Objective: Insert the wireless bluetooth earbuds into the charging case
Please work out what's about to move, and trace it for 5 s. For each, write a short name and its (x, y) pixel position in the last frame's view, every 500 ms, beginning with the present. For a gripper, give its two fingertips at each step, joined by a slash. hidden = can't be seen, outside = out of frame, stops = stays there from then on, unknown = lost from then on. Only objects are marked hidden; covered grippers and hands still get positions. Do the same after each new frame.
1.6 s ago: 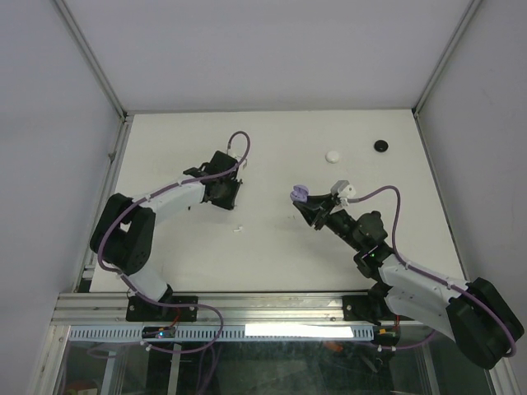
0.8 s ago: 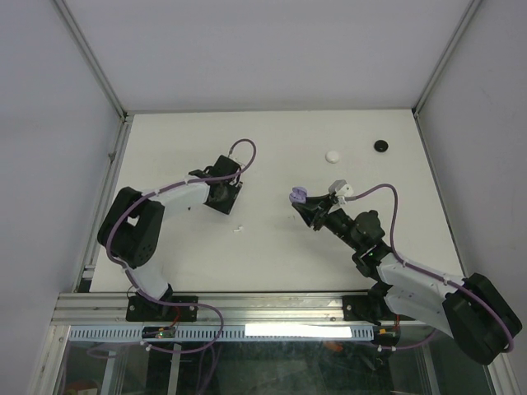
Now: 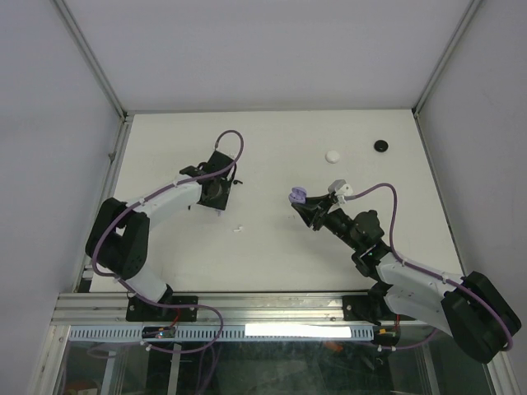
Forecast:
purple charging case: (297, 196) (298, 195) (299, 195) (299, 195) (299, 195) (295, 193) (291, 187) (286, 178) (285, 174) stops
purple earbud: (218, 211) (218, 211) (218, 211) (217, 212) (217, 212) (223, 197) hidden hidden hidden hidden hidden
robot's left gripper: (210, 205)/(220, 207) (219, 207)/(226, 207) (214, 207)/(220, 207) (215, 211)/(221, 211) (217, 211)/(221, 211) (221, 201)/(224, 201) (238, 174)/(242, 174) (262, 161)/(266, 162) (281, 167)/(284, 168) stops
robot's right gripper: (293, 202)/(297, 198) (294, 201)/(298, 197) (294, 201)/(298, 197) (294, 201)/(298, 197) (294, 201)/(298, 197) (293, 201)/(297, 197) (285, 193)/(289, 189) (280, 184)/(284, 180) (278, 179)/(282, 175) stops

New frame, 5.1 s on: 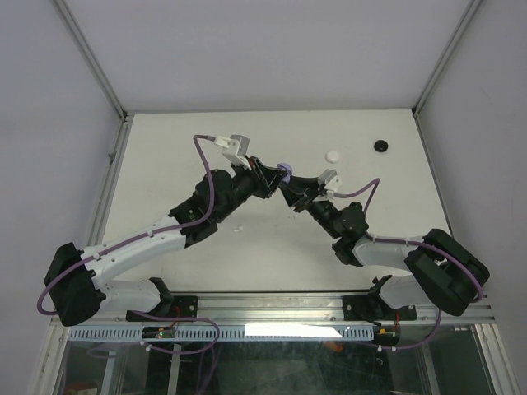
purple charging case: (284, 172) (285, 171) (285, 171) (286, 170) (287, 170) (286, 170) (286, 170) (285, 171) (283, 173) (283, 173) (276, 180)
robot's left gripper: (283, 170)/(286, 171) (282, 169)/(285, 169) (282, 169)/(285, 169) (283, 168)/(286, 168) (281, 171)/(285, 171) (276, 173)/(285, 173) (275, 177)/(291, 180) (273, 171)/(289, 176) (282, 179)/(296, 185) (287, 177)/(300, 184) (255, 161)/(274, 169)

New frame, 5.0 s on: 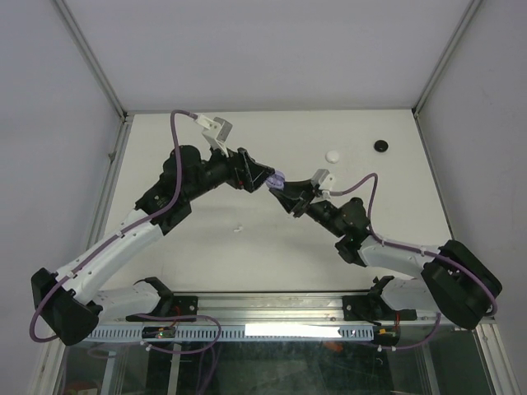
purple charging case: (275, 180) (268, 183) (264, 190) (266, 198) (301, 206) (337, 211) (348, 211) stops
robot's left gripper: (255, 160)/(274, 169) (261, 176)/(275, 186) (266, 177)/(272, 187) (248, 168)/(262, 176) (191, 165)/(220, 167) (171, 172)/(203, 170) (166, 172)/(198, 169) (166, 172)/(198, 168) (166, 172)/(198, 168) (168, 173)/(200, 170) (170, 174)/(202, 171)
robot's right gripper: (271, 187)/(275, 182) (263, 191)/(266, 186) (260, 195)/(263, 190) (263, 202)/(266, 198) (298, 212)/(302, 212) (334, 213)/(338, 215) (344, 208)/(354, 216) (347, 192)/(368, 205) (329, 165)/(352, 172) (328, 159)/(345, 163) (327, 155)/(341, 159)

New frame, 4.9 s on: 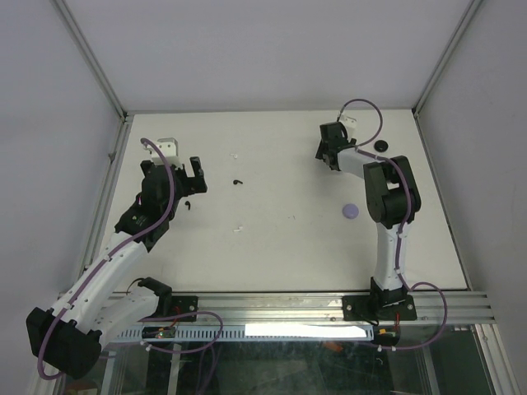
white charging case: hidden hidden hidden hidden (272, 191) (267, 190) (264, 190) (263, 189) (261, 186) (254, 186) (255, 188)
robot's left gripper: (170, 173)/(201, 171) (175, 174)/(206, 173) (197, 178)/(224, 180) (220, 181)/(241, 182) (236, 188)/(249, 187) (248, 185)/(256, 183) (259, 193)/(265, 190) (261, 191)/(264, 189) (259, 186)/(261, 186) (252, 184)/(254, 186) (253, 188)/(255, 192)
robot's right gripper: (327, 155)/(342, 159) (327, 158)/(339, 162) (307, 177)/(320, 178) (276, 192)/(290, 189) (269, 196)/(283, 190) (260, 194)/(272, 186) (256, 195)/(268, 187) (255, 195)/(267, 186) (255, 199)/(270, 187) (284, 169)/(301, 162) (260, 198)/(274, 178)

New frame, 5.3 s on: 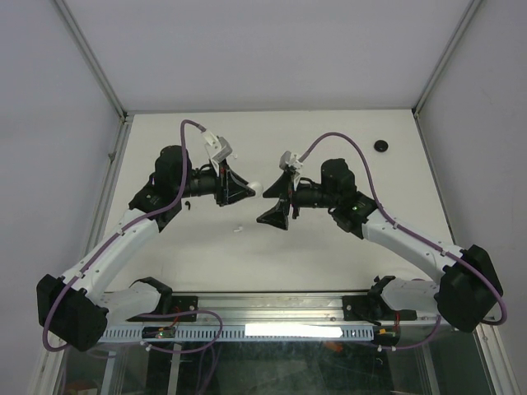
white charging case: (255, 189) (257, 197) (257, 200) (257, 203) (256, 204) (256, 203) (256, 203) (258, 204) (269, 207) (281, 209) (284, 212)
robot's left gripper: (253, 188)/(255, 192) (256, 195)/(257, 199) (256, 201)/(257, 205) (254, 193)/(255, 203) (253, 190)/(256, 203) (254, 192)/(257, 203) (252, 186)/(256, 195) (248, 180)/(256, 190) (232, 186)/(244, 192) (233, 217)/(245, 219) (237, 220)/(246, 222)
robot's right gripper: (257, 219)/(262, 196) (256, 216)/(259, 197) (256, 210)/(256, 206) (255, 212)/(255, 206) (254, 211)/(254, 206) (254, 211)/(254, 206) (256, 214)/(256, 208) (257, 212)/(257, 207) (272, 213)/(274, 209) (281, 218)/(284, 214) (283, 222)/(286, 218)

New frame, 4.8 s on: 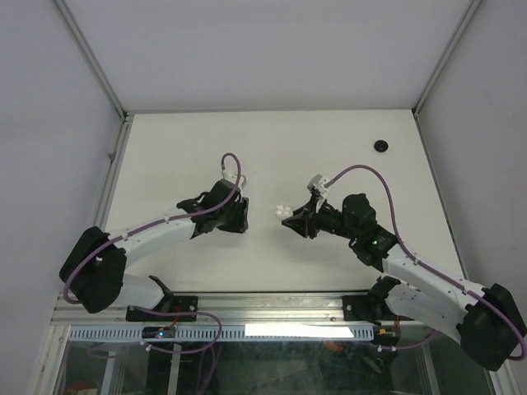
white charging case: (283, 212) (284, 212) (284, 212) (284, 209) (283, 205) (280, 196) (276, 193) stops
white earbud: hidden hidden hidden hidden hidden hidden (274, 184) (279, 190) stops
robot's left gripper: (236, 224)/(246, 226) (238, 224)/(246, 226) (239, 226)/(245, 228) (240, 227)/(243, 228) (246, 198)/(250, 199) (253, 175)/(256, 176) (271, 176)/(273, 176) (277, 185)/(279, 186) (278, 190)/(280, 191) (275, 189)/(277, 190) (274, 190)/(276, 191)
robot's right gripper: (283, 221)/(285, 217) (283, 222)/(286, 218) (283, 222)/(286, 218) (283, 222)/(286, 218) (282, 217)/(285, 212) (277, 205)/(280, 200) (273, 200)/(276, 195) stops

